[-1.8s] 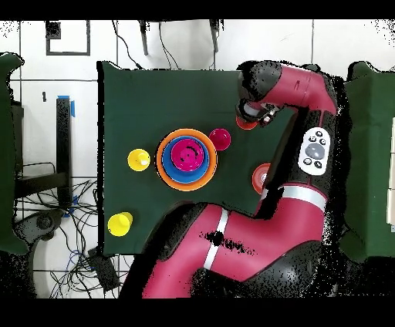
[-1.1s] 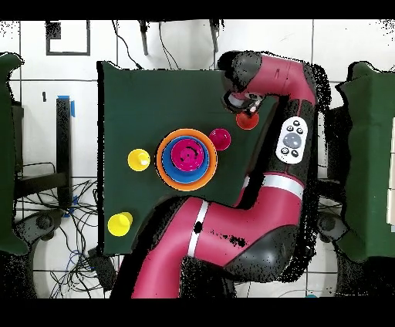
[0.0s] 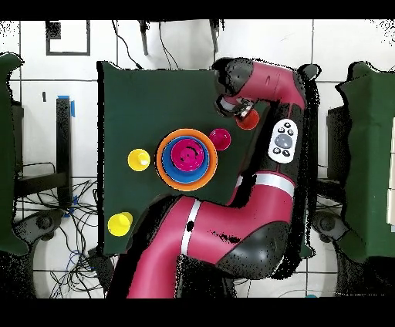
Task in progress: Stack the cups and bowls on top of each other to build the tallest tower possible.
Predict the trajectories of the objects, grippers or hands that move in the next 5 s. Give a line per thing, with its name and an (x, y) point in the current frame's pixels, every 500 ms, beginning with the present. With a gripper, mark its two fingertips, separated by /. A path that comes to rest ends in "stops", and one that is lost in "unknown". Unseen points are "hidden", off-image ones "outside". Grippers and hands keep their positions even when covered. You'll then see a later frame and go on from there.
red-orange cup: (248, 119) (248, 119) (248, 119) (247, 122) (248, 126) (251, 126) (254, 123) (253, 116) (240, 112) (228, 110) (221, 115)
gripper: (229, 113)/(239, 119) (233, 114)/(242, 120) (234, 113)/(244, 119) (236, 116)/(243, 120) (240, 121)/(240, 121) (241, 124)/(241, 124) (246, 119)/(246, 119) (247, 110)/(247, 110) (230, 107)/(230, 107) (218, 105)/(218, 105) (213, 110)/(213, 110)

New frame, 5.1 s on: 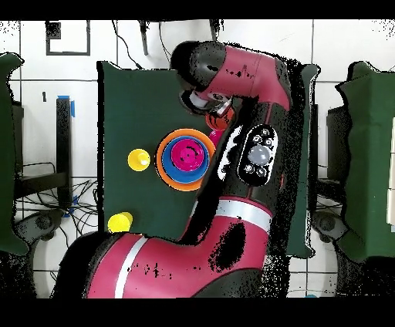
red-orange cup: (220, 117) (213, 123) (208, 128) (207, 133) (199, 138) hidden hidden hidden hidden hidden hidden
gripper: (212, 113)/(212, 113) (205, 124)/(205, 124) (198, 126)/(198, 126) (199, 129)/(199, 129) (192, 130)/(192, 130) (186, 136)/(186, 136) (181, 148)/(181, 148) (184, 149)/(184, 149) (184, 148)/(184, 148) (181, 153)/(181, 153) (179, 154)/(179, 154)

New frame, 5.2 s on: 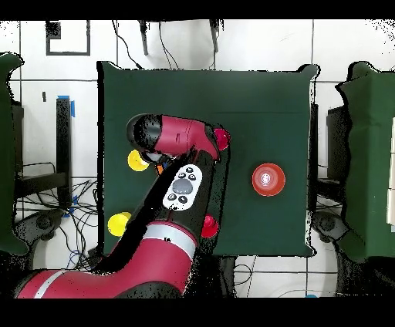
gripper: (179, 153)/(179, 153) (180, 153)/(180, 153) (181, 155)/(181, 155) (181, 155)/(182, 156) (180, 154)/(189, 160) (181, 155)/(190, 161) (177, 159)/(186, 166) (175, 151)/(184, 158) (180, 135)/(190, 144) (179, 123)/(189, 130) (179, 127)/(189, 133)

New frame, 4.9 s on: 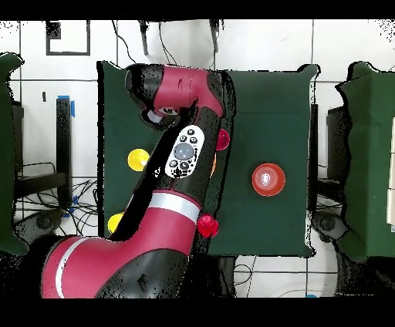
gripper: (178, 126)/(188, 133) (194, 124)/(203, 131) (224, 118)/(233, 126) (227, 118)/(236, 127) (223, 123)/(232, 131) (223, 126)/(232, 134) (219, 130)/(227, 137) (214, 129)/(223, 136) (216, 127)/(224, 135) stops

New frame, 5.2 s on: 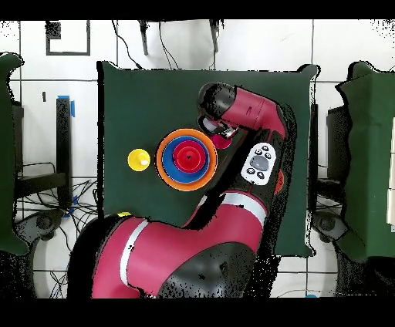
magenta cup: (222, 138) (222, 138) (222, 138) (220, 138) (220, 138) (220, 138) (219, 137) (218, 137) (218, 133) (219, 131) (220, 130)
gripper: (219, 128)/(227, 136) (218, 128)/(227, 136) (218, 128)/(226, 136) (217, 123)/(225, 131) (210, 119)/(218, 127) (207, 120)/(215, 128) (206, 125)/(214, 133) (206, 131)/(214, 138) (208, 125)/(215, 130) (214, 125)/(214, 125) (214, 126)/(214, 126)

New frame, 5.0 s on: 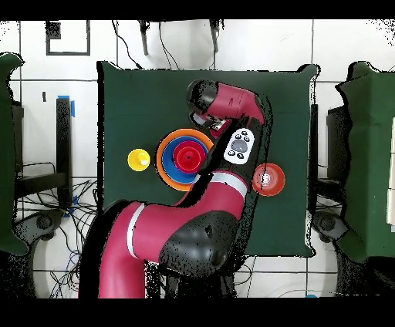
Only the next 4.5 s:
magenta cup: (220, 130) (220, 130) (220, 130) (223, 123) (224, 117) (222, 113) (212, 113) (205, 115) (209, 125) (212, 127)
gripper: (214, 126)/(214, 126) (214, 126)/(214, 126) (214, 126)/(214, 126) (216, 120)/(216, 120) (217, 113)/(217, 113) (216, 111)/(216, 111) (210, 109)/(210, 109) (199, 110)/(199, 110) (203, 118)/(203, 118) (204, 122)/(204, 122)

